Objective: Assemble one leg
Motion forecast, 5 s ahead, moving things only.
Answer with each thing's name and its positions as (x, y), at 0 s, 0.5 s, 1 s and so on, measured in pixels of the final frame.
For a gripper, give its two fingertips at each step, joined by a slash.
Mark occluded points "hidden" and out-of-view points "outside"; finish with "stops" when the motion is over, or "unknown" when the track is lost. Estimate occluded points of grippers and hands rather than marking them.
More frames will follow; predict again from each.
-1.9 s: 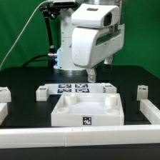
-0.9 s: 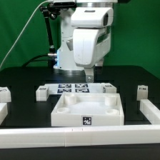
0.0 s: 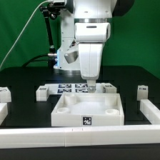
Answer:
white square tabletop: (89, 110) (88, 110) (87, 110) (86, 111) (88, 112) (95, 113) (103, 114) (110, 115) (113, 115) (116, 115) (117, 115)
gripper: (92, 92)/(93, 85) (95, 101)/(95, 93) (94, 102)/(96, 96) (95, 99)/(95, 98) (95, 99)/(95, 98) (93, 101)/(93, 100) (96, 102)/(96, 101) (111, 103)/(111, 102) (114, 103)/(114, 102) (116, 107)/(112, 99) (117, 106)/(113, 97)

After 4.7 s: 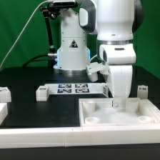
gripper: (116, 107)/(112, 98) (119, 98)/(116, 90) (124, 89)/(123, 83) (116, 89)/(130, 84) (119, 88)/(141, 85) (122, 87)/(146, 86) (128, 85)/(151, 85) (127, 86)/(150, 86) (126, 85)/(149, 87) (129, 90)/(152, 92) (131, 93)/(154, 95)

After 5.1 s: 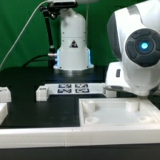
white table leg with tags: (142, 92) (142, 92) (139, 87) (135, 77) (129, 74) (117, 72) (117, 74) (125, 79) (137, 81) (142, 89) (145, 95)
gripper: (131, 93)/(154, 95) (137, 94)/(147, 95) (136, 93)/(147, 94) (128, 71)/(139, 72) (131, 75)/(142, 76) (105, 59)/(118, 58) (107, 60)/(120, 59) (119, 64)/(132, 63) (125, 66)/(137, 65) (137, 74)/(150, 73) (137, 80)/(150, 79)

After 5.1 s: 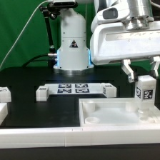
white table leg with tags: (145, 96) (145, 96) (146, 99) (146, 102) (147, 103) stops
gripper: (137, 81)/(150, 79) (137, 81)/(150, 79) (138, 84)/(152, 82) (140, 90)/(153, 88) (133, 91)/(159, 88) (132, 91)/outside (132, 82)/outside (131, 90)/outside (134, 94)/outside (142, 93)/(155, 90) (143, 92)/(157, 90)

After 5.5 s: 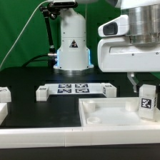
gripper: (142, 92)/(157, 92) (146, 91)/(156, 94) (143, 89)/outside (139, 90)/outside (134, 92)/outside (137, 91)/outside (143, 91)/(156, 90) (142, 91)/(157, 92) (151, 91)/outside (144, 89)/outside (135, 92)/outside

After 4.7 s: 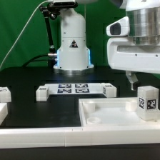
gripper: (139, 90)/outside (134, 93)/outside (128, 97)/(157, 93) (137, 96)/(150, 94) (141, 96)/(156, 95) (143, 95)/(155, 97) (147, 95)/(155, 98) (141, 93)/outside (136, 94)/outside (132, 99)/outside (140, 99)/(157, 98)

